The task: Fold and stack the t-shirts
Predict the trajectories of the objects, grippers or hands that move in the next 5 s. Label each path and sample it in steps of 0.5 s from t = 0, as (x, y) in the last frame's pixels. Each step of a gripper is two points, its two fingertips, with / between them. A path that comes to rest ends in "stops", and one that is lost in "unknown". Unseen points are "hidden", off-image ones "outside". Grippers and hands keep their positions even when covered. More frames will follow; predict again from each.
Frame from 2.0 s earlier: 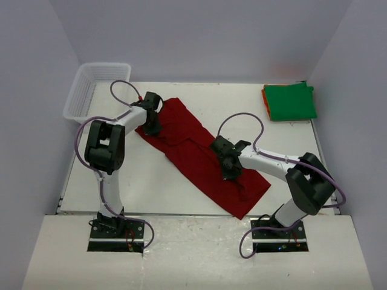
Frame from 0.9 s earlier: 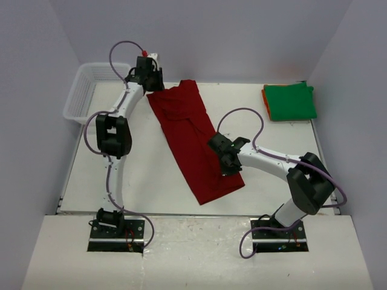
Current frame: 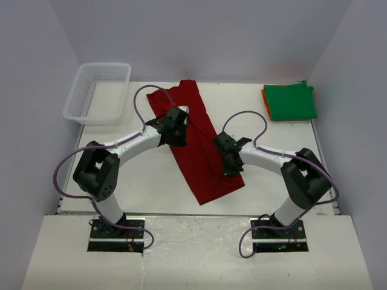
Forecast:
dark red t-shirt: (194, 143) (194, 143) (189, 136) (185, 137) (180, 147) stops
robot's left gripper: (184, 144)/(184, 144) (179, 143)/(179, 143) (173, 130)/(173, 130) (173, 127)/(173, 127) (158, 145)/(158, 145) (162, 146)/(162, 146) (164, 160)/(165, 160) (165, 168)/(167, 168) (163, 176)/(164, 176) (162, 184)/(166, 184) (167, 193)/(172, 193)
robot's right gripper: (230, 175)/(230, 175) (228, 176)/(228, 176) (219, 177)/(219, 177) (202, 183)/(202, 183) (201, 188)/(201, 188) (208, 189)/(209, 189) (215, 200)/(226, 198) (210, 196)/(222, 196) (211, 196)/(218, 196) (209, 197)/(216, 197) (212, 198)/(212, 198)

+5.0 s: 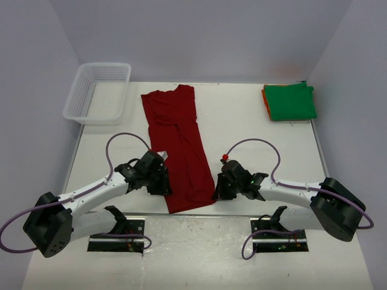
dark red t-shirt: (179, 149) (179, 149) (179, 149) (179, 149) (179, 148) (178, 142) (177, 130) (176, 127) (176, 125) stops
robot's left gripper: (167, 194)/(172, 193) (168, 203)/(175, 203) (165, 210)/(174, 209) (170, 210)/(173, 209) (174, 208)/(174, 208) (173, 204)/(173, 204) (168, 158)/(168, 158) (154, 141)/(154, 141) (155, 136)/(155, 136) (154, 130)/(154, 130) (153, 123)/(154, 123)
robot's right gripper: (212, 198)/(212, 198) (213, 198)/(213, 198) (213, 198)/(213, 198) (214, 199)/(214, 199) (214, 199)/(214, 199) (205, 174)/(205, 174) (201, 142)/(201, 142) (195, 126)/(195, 126) (194, 122)/(194, 122) (192, 116)/(192, 116) (188, 111)/(194, 110)

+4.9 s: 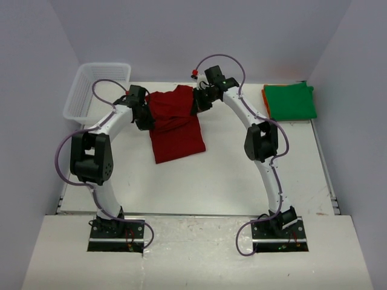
dark red t-shirt: (175, 123) (175, 123) (175, 123) (175, 123) (175, 123) (178, 129) (182, 139) stops
robot's left gripper: (154, 128)/(154, 128) (138, 109)/(150, 104) (159, 130)/(159, 130) (165, 128)/(165, 128) (163, 119)/(163, 119) (156, 123)/(156, 123) (163, 124)/(163, 124) (153, 116)/(153, 116) (150, 146)/(150, 146) (153, 157)/(154, 157) (154, 156)/(155, 156)
robot's right gripper: (191, 114)/(192, 114) (195, 100)/(208, 98) (204, 125)/(204, 125) (194, 137)/(194, 137) (195, 144)/(195, 144) (199, 152)/(199, 152) (198, 171)/(198, 171) (204, 159)/(205, 159) (208, 168)/(215, 167) (205, 171)/(210, 170) (203, 170)/(207, 169)

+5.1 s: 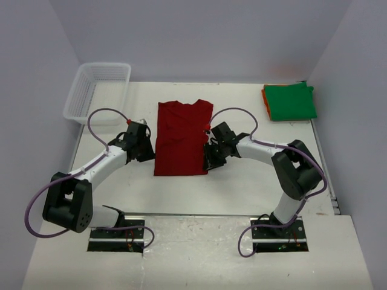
dark red t-shirt: (183, 138) (183, 138) (183, 138) (183, 138) (183, 138) (182, 140) (183, 146) (184, 154) (186, 158) (186, 155) (186, 160)
robot's left gripper: (154, 157)/(155, 157) (154, 159)/(154, 158) (149, 166)/(155, 164) (153, 169)/(158, 167) (157, 168)/(157, 168) (154, 166)/(154, 166) (155, 173)/(155, 173) (157, 179)/(157, 179) (157, 184)/(157, 184) (158, 169)/(158, 169) (160, 183)/(160, 183)
robot's right gripper: (203, 169)/(207, 169) (204, 168)/(204, 168) (204, 168)/(204, 168) (204, 169)/(204, 169) (204, 169)/(204, 169) (208, 167)/(208, 167) (212, 170)/(212, 170) (215, 178)/(215, 178) (217, 190)/(217, 190) (213, 175)/(213, 175) (214, 191)/(214, 191)

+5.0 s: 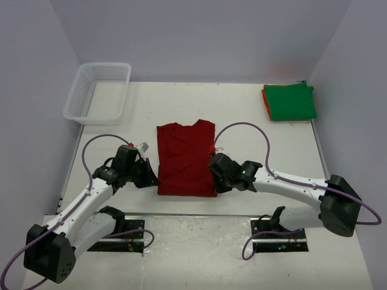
dark red t-shirt: (186, 159) (186, 164) (188, 167) (189, 168) (189, 166) (191, 161) (189, 146) (189, 139) stops
robot's left gripper: (160, 183)/(160, 183) (162, 194)/(162, 194) (160, 201)/(165, 200) (171, 177)/(171, 177) (173, 179)/(173, 179) (176, 174)/(176, 174) (175, 158)/(175, 158) (174, 151)/(174, 151) (168, 146)/(168, 146) (175, 155)/(175, 155) (174, 158)/(174, 158)
robot's right gripper: (215, 189)/(215, 189) (212, 202)/(212, 202) (215, 213)/(223, 210) (205, 197)/(205, 197) (210, 204)/(210, 204) (207, 198)/(207, 198) (211, 175)/(211, 175) (212, 170)/(212, 170) (218, 165)/(218, 165) (218, 167)/(218, 167) (217, 173)/(217, 173)

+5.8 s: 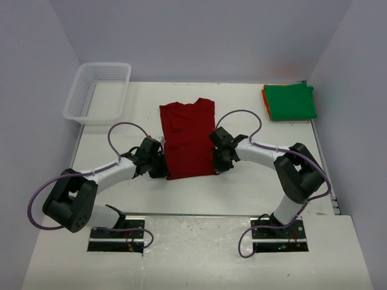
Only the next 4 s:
robot's left gripper: (170, 176)/(170, 176) (170, 176)/(170, 176) (161, 176)/(162, 176) (158, 173)/(162, 172) (160, 173)/(165, 172) (160, 173)/(165, 172) (157, 175)/(164, 173) (153, 183)/(165, 180) (159, 177)/(168, 173)
robot's right gripper: (217, 173)/(217, 173) (216, 173)/(216, 173) (216, 175)/(216, 175) (211, 170)/(222, 171) (208, 178)/(215, 181) (208, 173)/(214, 177) (210, 174)/(210, 174) stops

